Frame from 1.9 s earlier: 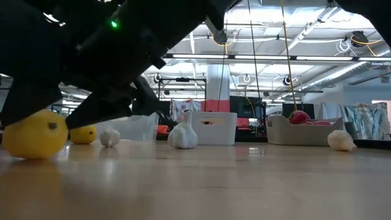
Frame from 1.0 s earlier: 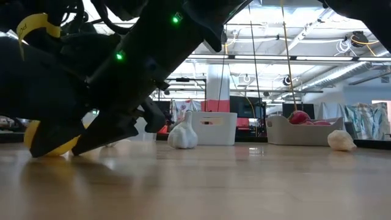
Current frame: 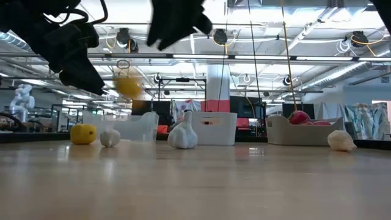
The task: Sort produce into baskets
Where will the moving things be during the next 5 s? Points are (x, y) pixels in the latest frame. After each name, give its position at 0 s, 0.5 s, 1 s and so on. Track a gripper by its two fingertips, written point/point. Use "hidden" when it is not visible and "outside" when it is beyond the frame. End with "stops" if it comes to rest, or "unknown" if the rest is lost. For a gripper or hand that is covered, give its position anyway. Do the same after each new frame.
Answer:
yellow lemon: (128, 86) (120, 130) (115, 133) stops
yellow lemon: (83, 134) (83, 134) (83, 134) (83, 134) (86, 133) (74, 134) (69, 134) (69, 134) (69, 134) (69, 134) (83, 122)
small garlic bulb: (110, 137) (100, 137) stops
robot's left gripper: (103, 94)/(104, 87) (103, 95)/(104, 88) (90, 104)/(95, 102) (83, 117)/(92, 117) (87, 127)/(96, 128) (97, 127)/(103, 125) (90, 110)/(99, 113) (86, 105)/(97, 109) (87, 103)/(97, 108) stops
robot's right gripper: (149, 46)/(158, 50) (160, 76)/(168, 78) (124, 98)/(137, 102) (124, 80)/(139, 88) (116, 71)/(133, 81) (116, 70)/(133, 81) (59, 66)/(86, 78) (59, 102)/(83, 105) (53, 117)/(80, 119) (54, 132)/(81, 132) (56, 134)/(75, 133)

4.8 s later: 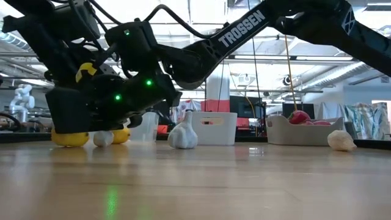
yellow lemon: (70, 134) (102, 104) (134, 74) (187, 86) hidden hidden hidden hidden hidden hidden hidden
small garlic bulb: (103, 137) (100, 138) (96, 138) stops
robot's left gripper: (88, 102)/(98, 107) (86, 103)/(96, 108) (87, 102)/(97, 107) (93, 95)/(103, 97) (96, 69)/(105, 66) (96, 69)/(104, 66) stops
robot's right gripper: (58, 139)/(81, 137) (56, 113)/(73, 113) (115, 65)/(126, 68) (191, 87)/(196, 85) (200, 97)/(208, 95) (160, 82)/(169, 87) (113, 89)/(125, 92) (108, 105)/(121, 107) (111, 113)/(125, 113) (109, 114)/(123, 114) (106, 120)/(119, 118)

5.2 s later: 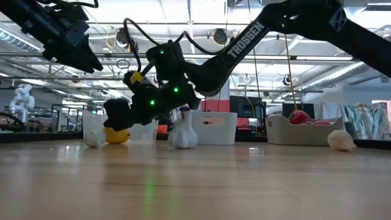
yellow lemon: (116, 134) (117, 134) (116, 134) (123, 127) (153, 101) (199, 103) (211, 119) stops
robot's left gripper: (95, 71)/(103, 69) (95, 71)/(103, 69) (95, 71)/(103, 69) (94, 72)/(102, 70) (94, 72)/(102, 70) (94, 73)/(102, 71) (94, 73)/(102, 71) (105, 68)/(107, 63) (152, 63)/(149, 61) (183, 99)/(183, 100) (196, 111)/(197, 112)
robot's right gripper: (105, 123)/(119, 120) (111, 135)/(124, 132) (112, 135)/(123, 132) (115, 125)/(125, 123) (151, 92)/(158, 91) (203, 101)/(210, 100) (207, 102)/(216, 101) (207, 72)/(214, 76) (216, 24)/(217, 28) (245, 54)/(243, 44) (261, 108)/(260, 90)

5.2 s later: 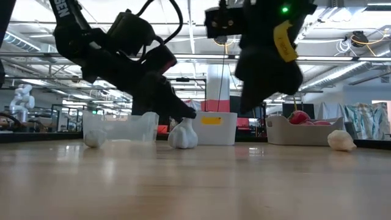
small garlic bulb: (95, 138) (95, 138) (95, 138) (95, 138) (95, 138) (95, 138) (95, 138) (95, 138) (95, 138) (91, 138) (87, 139)
large long-stemmed garlic bulb: (183, 133) (184, 131) (185, 130) (155, 108) (135, 107) (120, 118) (115, 128) (110, 130) stops
robot's left gripper: (196, 115)/(196, 117) (192, 120)/(193, 122) (195, 118)/(195, 118) (174, 96)/(174, 96) (136, 87)/(137, 87) (129, 95)/(132, 98) (127, 90)/(131, 89) (114, 79)/(115, 71) (111, 119)/(117, 118) (106, 132)/(111, 134) (105, 132)/(108, 135)
robot's right gripper: (242, 112)/(245, 95) (213, 102)/(214, 99) (209, 100)/(210, 100) (207, 99)/(207, 99) (194, 96)/(194, 96) (193, 98)/(193, 98) (194, 112)/(194, 112) (226, 59)/(226, 59) (250, 22)/(250, 22) stops

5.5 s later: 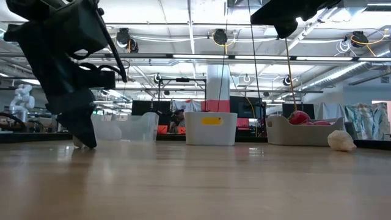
small garlic bulb: (83, 139) (82, 138) (118, 103) (131, 96) (137, 112) (145, 135) stops
robot's left gripper: (92, 145)/(94, 149) (93, 147)/(95, 149) (133, 97)/(136, 98) (133, 102)/(136, 102) (135, 96)/(142, 97) (121, 62)/(122, 51) outside outside outside outside outside
robot's right gripper: (249, 21)/(249, 21) (249, 21)/(249, 21) (249, 21)/(249, 21) (249, 21)/(249, 21) (249, 21)/(249, 21) (250, 23)/(250, 23) (253, 26)/(253, 26) (252, 29)/(252, 29) (244, 28)/(244, 28) (246, 24)/(246, 24) (245, 24)/(245, 24)

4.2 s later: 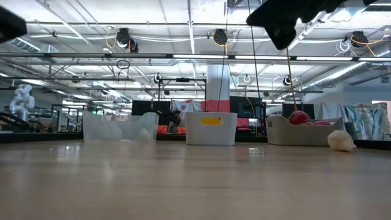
cream garlic bulb: hidden hidden hidden (109, 32) (127, 55) (137, 95) (134, 105) (134, 134) (138, 134) stops
robot's left gripper: outside outside outside (63, 46)/(50, 42) (136, 48)/(134, 47) (133, 91)/(133, 91) (129, 101)/(131, 102) (127, 96)/(130, 98) (171, 74)/(171, 70) (246, 37)/(244, 26) (369, 67)/(390, 63)
robot's right gripper: (245, 22)/(245, 22) (246, 24)/(246, 24) (245, 24)/(245, 24) (245, 23)/(245, 23) (245, 22)/(245, 22) (246, 26)/(246, 26) (246, 28)/(246, 28) (246, 28)/(246, 28) (302, 65)/(302, 65) outside outside

